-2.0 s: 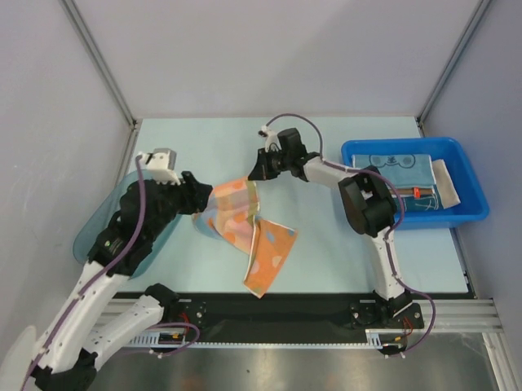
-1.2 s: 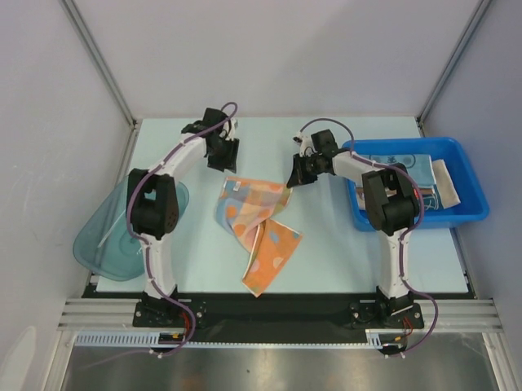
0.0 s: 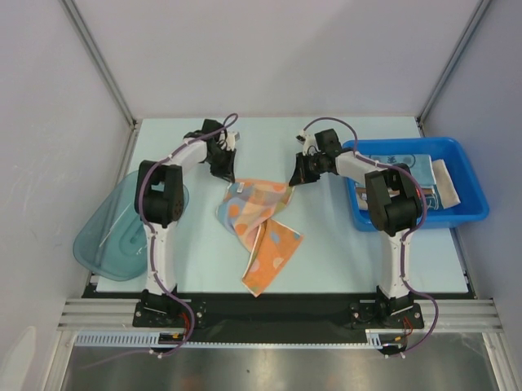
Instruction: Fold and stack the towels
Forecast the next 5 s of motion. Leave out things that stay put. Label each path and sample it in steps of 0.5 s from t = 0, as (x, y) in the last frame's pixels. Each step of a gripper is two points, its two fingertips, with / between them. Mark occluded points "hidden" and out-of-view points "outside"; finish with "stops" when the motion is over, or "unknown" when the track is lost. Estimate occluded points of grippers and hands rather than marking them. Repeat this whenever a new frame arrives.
orange polka-dot towel: (259, 227) (266, 205) (262, 146) (263, 207) (270, 202) (268, 200) (267, 201) (267, 206) (267, 207) stops
robot's left gripper: (234, 182)/(234, 182) (232, 149)/(232, 149) (200, 126)/(200, 126) (209, 145)/(209, 145) (231, 123)/(231, 123) (237, 127)/(237, 127) (232, 164)/(232, 164) (234, 187)/(234, 187) (235, 195)/(235, 195) (233, 208)/(233, 208) (233, 217)/(233, 217)
robot's right gripper: (291, 184)/(291, 184) (295, 148)/(295, 148) (320, 134)/(320, 134) (330, 150)/(330, 150) (307, 126)/(307, 126) (303, 126)/(303, 126) (297, 169)/(297, 169) (299, 186)/(299, 186) (304, 198)/(304, 198) (302, 212)/(302, 212) (302, 220)/(302, 220)

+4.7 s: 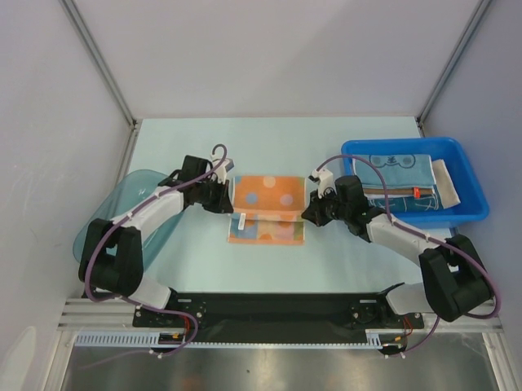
robot's left gripper: (232, 211)/(232, 211) (231, 219)/(232, 220) (225, 219)/(232, 220) (225, 234)/(233, 233) (228, 236)/(234, 235) (230, 237)/(230, 237) (228, 237)/(228, 237) (229, 242)/(229, 242) (221, 230)/(226, 229) (238, 193)/(242, 193) (233, 193)/(237, 193)
robot's right gripper: (303, 214)/(303, 214) (301, 223)/(302, 223) (304, 228)/(309, 227) (301, 239)/(306, 239) (301, 239)/(305, 239) (302, 239)/(305, 239) (303, 239)/(305, 239) (303, 239)/(306, 238) (303, 223)/(310, 222) (297, 182)/(299, 182) (300, 184)/(301, 184)

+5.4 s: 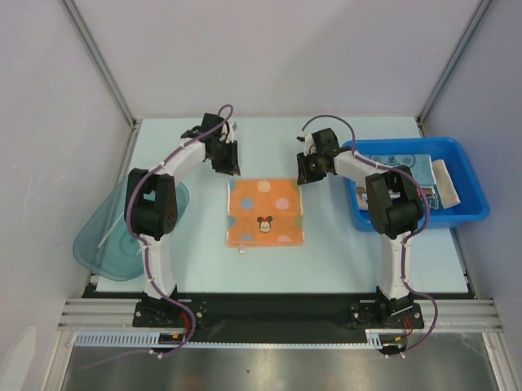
robot's left gripper: (233, 174)/(239, 174) (230, 175)/(236, 177) (230, 178)/(235, 180) (230, 180)/(235, 182) (231, 166)/(232, 167) (236, 184)/(236, 184) (233, 185)/(233, 185) (228, 180)/(234, 181) (230, 180)/(237, 182) (235, 180)/(235, 180) (234, 174)/(234, 174)
robot's right gripper: (299, 183)/(303, 182) (295, 170)/(300, 167) (296, 182)/(299, 180) (297, 183)/(299, 181) (297, 183)/(299, 181) (297, 182)/(299, 181) (297, 181)/(299, 179) (297, 181)/(299, 179) (298, 180)/(300, 179) (300, 179)/(300, 179) (301, 176)/(301, 176)

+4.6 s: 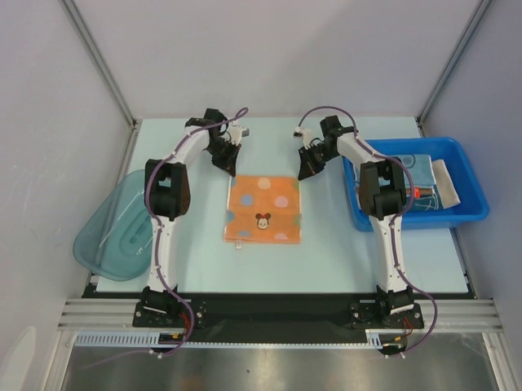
orange polka-dot towel: (263, 209) (262, 208) (260, 205) (260, 205) (260, 205) (260, 205) (260, 210) (260, 217) stops
robot's left gripper: (235, 176)/(235, 176) (234, 171)/(234, 171) (233, 170)/(233, 170) (233, 174)/(233, 174) (233, 174)/(233, 174) (234, 172)/(234, 172) (228, 180)/(228, 180) (226, 208)/(226, 208) (225, 216)/(225, 216) (222, 223)/(223, 223) (223, 215)/(228, 217)
robot's right gripper: (300, 179)/(300, 179) (301, 171)/(301, 171) (298, 166)/(301, 164) (295, 176)/(299, 173) (294, 178)/(297, 176) (297, 179)/(297, 179) (297, 185)/(297, 185) (298, 215)/(298, 215) (297, 222)/(297, 222) (296, 231)/(296, 231) (293, 224)/(297, 222)

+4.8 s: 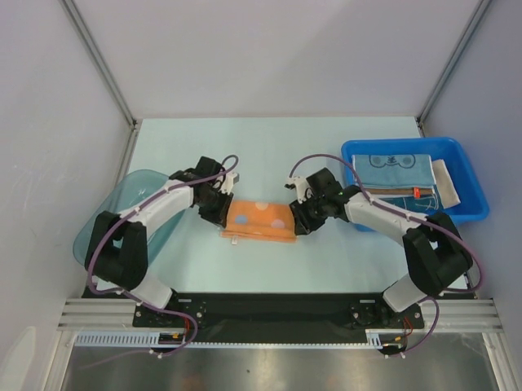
orange polka-dot towel: (259, 221) (259, 221) (259, 221) (259, 221) (259, 222) (259, 222) (259, 222) (259, 222) (259, 221) (283, 204) (321, 184)
robot's left gripper: (220, 224)/(225, 226) (232, 222)/(236, 223) (229, 231)/(234, 232) (229, 234)/(233, 233) (226, 227)/(232, 226) (225, 231)/(230, 231) (223, 232)/(229, 232) (223, 233)/(229, 233) (220, 234)/(227, 233) (205, 201)/(218, 199) (205, 210)/(218, 209)
robot's right gripper: (296, 232)/(301, 229) (282, 227)/(286, 226) (285, 234)/(288, 233) (253, 233)/(256, 232) (262, 232)/(265, 231) (287, 243)/(290, 242) (290, 226)/(302, 226) (288, 228)/(303, 229) (291, 226)/(291, 226) (304, 201)/(304, 201) (359, 165)/(359, 165)

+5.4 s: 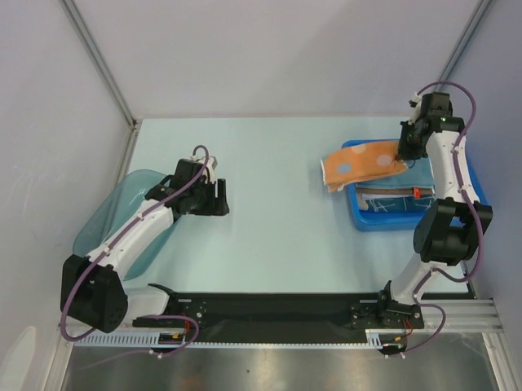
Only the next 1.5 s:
orange polka-dot towel: (364, 164) (384, 164) (390, 166) (391, 166)
robot's left gripper: (209, 210)/(228, 210) (216, 197)/(235, 197) (215, 183)/(234, 184) (208, 151)/(233, 160)
robot's right gripper: (400, 158)/(400, 158) (420, 161)/(420, 161) (415, 153)/(443, 162) (346, 142)/(374, 146)

